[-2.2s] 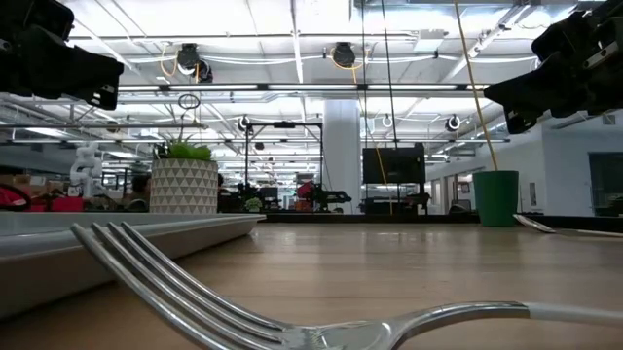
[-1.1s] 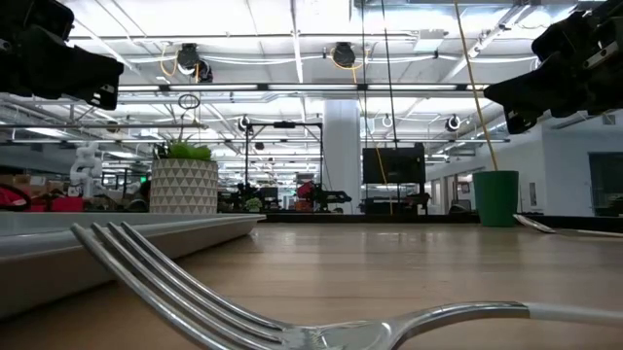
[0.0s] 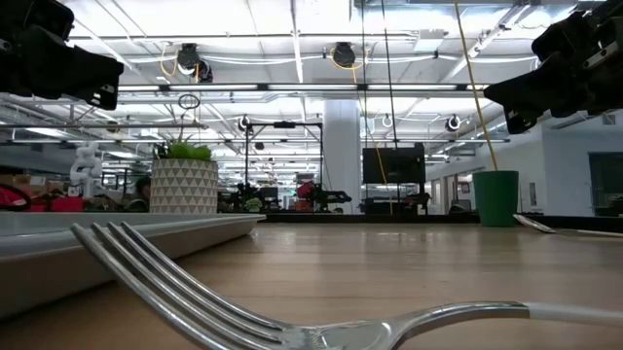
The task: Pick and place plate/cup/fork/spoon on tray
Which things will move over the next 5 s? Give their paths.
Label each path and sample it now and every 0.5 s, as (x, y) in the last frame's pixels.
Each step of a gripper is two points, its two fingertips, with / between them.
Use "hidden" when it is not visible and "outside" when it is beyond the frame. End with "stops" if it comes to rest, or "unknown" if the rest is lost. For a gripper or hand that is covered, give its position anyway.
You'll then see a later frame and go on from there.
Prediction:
robot's left gripper: (122, 68)/(116, 66) (122, 68)/(116, 66) (123, 60)/(117, 57) (123, 29)/(118, 25) (123, 23)/(118, 19) (150, 28)/(148, 24) outside outside outside outside outside
robot's right gripper: (486, 101)/(486, 101) (486, 101)/(486, 101) (486, 101)/(486, 101) (486, 101)/(486, 101) (485, 93)/(485, 93) (480, 60)/(468, 75) (430, 22)/(421, 39) (361, 45)/(356, 54) (322, 73)/(311, 79) (305, 131)/(276, 123) (293, 192)/(256, 175)

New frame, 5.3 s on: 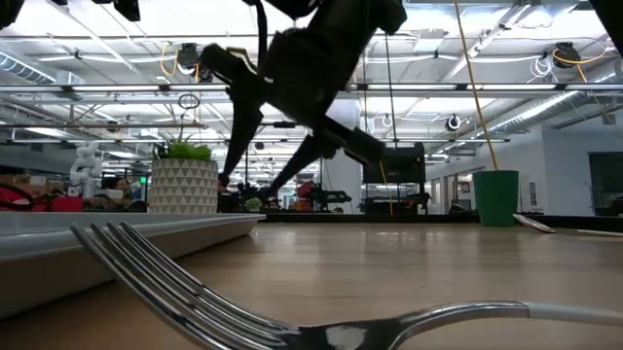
grey rectangular tray: (97, 248) (97, 248) (97, 248) (97, 248) (103, 247) (130, 237) (176, 226) (228, 230) (259, 232) stops
robot's right gripper: (264, 199)/(230, 177) (260, 225)/(227, 201) (261, 230)/(233, 209) (255, 229)/(242, 219) (268, 227)/(267, 226) (342, 222)/(340, 222) (390, 203)/(388, 202) (442, 214)/(441, 213) (448, 212)/(447, 212) (432, 183)/(407, 184) (426, 218)/(399, 213)

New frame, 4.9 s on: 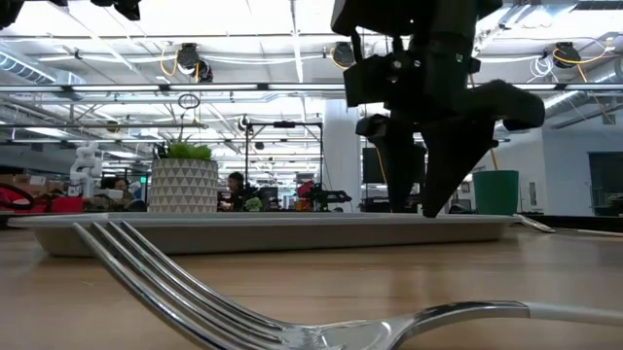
grey rectangular tray: (257, 232) (253, 233) (253, 233) (254, 233) (279, 230) (318, 231) (325, 233) (328, 233) (325, 233) (312, 233) (307, 234)
robot's right gripper: (424, 218)/(395, 212) (404, 156)/(389, 164) (451, 225)/(424, 221) (433, 236)/(421, 232) (432, 234)/(428, 233) (438, 227)/(435, 229) (435, 216)/(433, 218) (410, 201)/(400, 205) (429, 245)/(400, 242) (410, 254)/(389, 248) (429, 261)/(408, 254)

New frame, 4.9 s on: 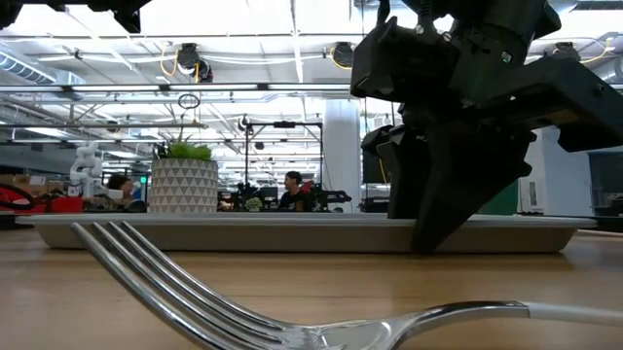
lavender round plate: hidden hidden hidden hidden hidden hidden hidden hidden hidden (594, 19) (495, 27)
robot's right gripper: (421, 258)/(401, 252) (452, 265)/(427, 259) (432, 225)/(408, 226) (460, 128)/(437, 140) (620, 138)/(590, 145) outside outside outside outside outside (419, 85)/(419, 85)

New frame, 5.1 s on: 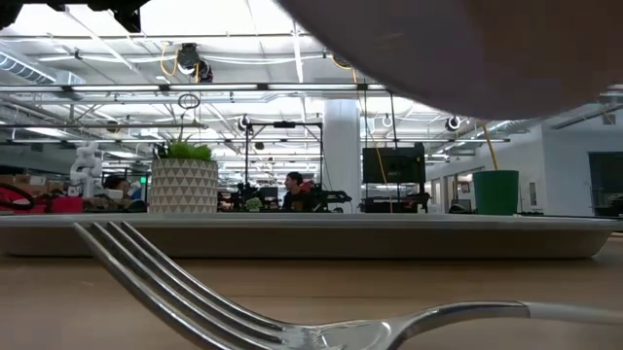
lavender round plate: (462, 29) (303, 148) (280, 175) (285, 193) (290, 210) stops
robot's right gripper: (389, 89)/(389, 89) (334, 170)/(334, 170) (321, 180)/(321, 180) (317, 186)/(318, 188) (317, 188)/(318, 190) (319, 168)/(319, 170) (345, 78)/(343, 80) (441, 67)/(440, 72) (440, 138)/(440, 137) (433, 134)/(437, 134) (456, 150)/(465, 148)

